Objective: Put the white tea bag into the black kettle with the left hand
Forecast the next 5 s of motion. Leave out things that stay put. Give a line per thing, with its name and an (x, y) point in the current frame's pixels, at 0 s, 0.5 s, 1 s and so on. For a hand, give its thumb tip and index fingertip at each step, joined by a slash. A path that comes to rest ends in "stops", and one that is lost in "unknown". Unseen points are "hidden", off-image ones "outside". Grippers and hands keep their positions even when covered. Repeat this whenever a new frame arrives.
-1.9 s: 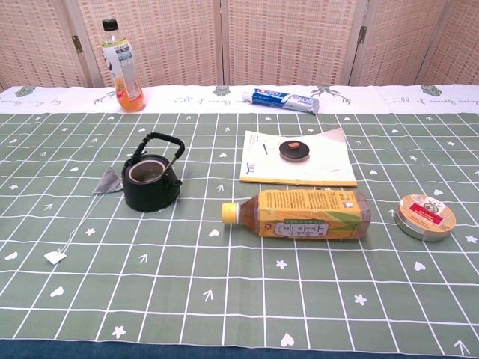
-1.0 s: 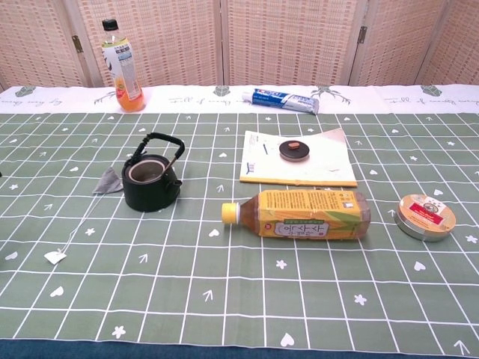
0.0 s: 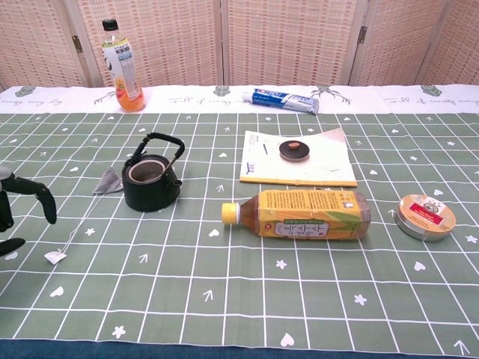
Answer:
left hand: (23, 241)/(52, 222) (35, 264)/(59, 245) (43, 268)/(66, 247) (50, 268)/(68, 249) (52, 267)/(67, 251) (52, 263)/(65, 250) (52, 260)/(62, 249) (48, 256)/(56, 246) (47, 252)/(53, 247) (52, 245)/(56, 242) (62, 215)/(66, 213)

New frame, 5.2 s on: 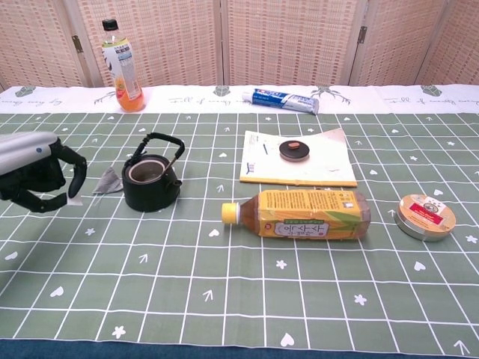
white tea bag: (108, 183) (114, 179) (127, 158) (139, 137) (163, 144) (170, 144) (170, 140) (143, 138) (141, 144) (138, 159) (143, 162)
left hand: (67, 198)/(71, 196) (103, 123)/(108, 122) (121, 79)/(125, 77) (151, 57)/(155, 55) (168, 58)/(172, 57) (157, 47)/(162, 46) (141, 32)/(145, 30) (117, 28)/(120, 25) (104, 39)/(109, 38) (94, 56)/(99, 54) (103, 73)/(108, 70)

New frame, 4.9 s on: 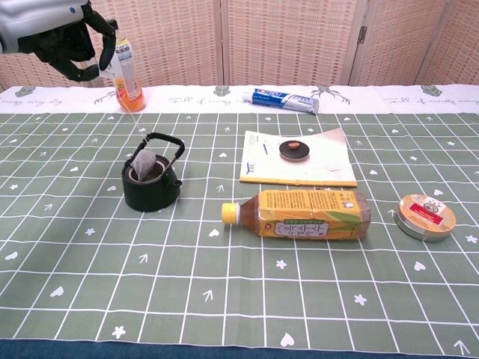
left hand: (98, 70)/(103, 68) (125, 82)/(129, 79) (95, 86)/(98, 83) (79, 111)/(83, 108) (68, 131)/(71, 128) (56, 137)/(59, 134) (62, 148)/(82, 122) (66, 153)/(94, 113) (91, 190)/(133, 140) (122, 200)/(165, 150) (117, 180)/(160, 132)

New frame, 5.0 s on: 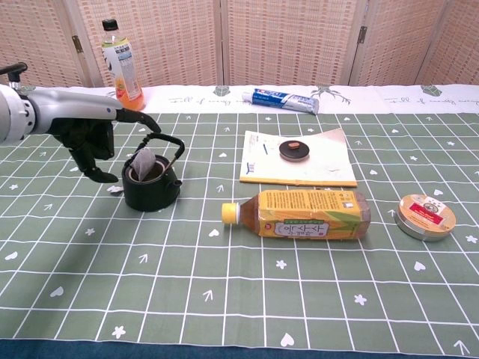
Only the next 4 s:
white tea bag: (143, 162) (143, 162) (143, 165) (145, 171) (147, 176) stops
left hand: (117, 180)/(160, 132) (100, 193)/(142, 150) (103, 201)/(142, 156) (103, 212)/(142, 168) (106, 222)/(146, 179) (120, 209)/(160, 170) (82, 129)/(122, 85) (37, 46)/(75, 0) outside

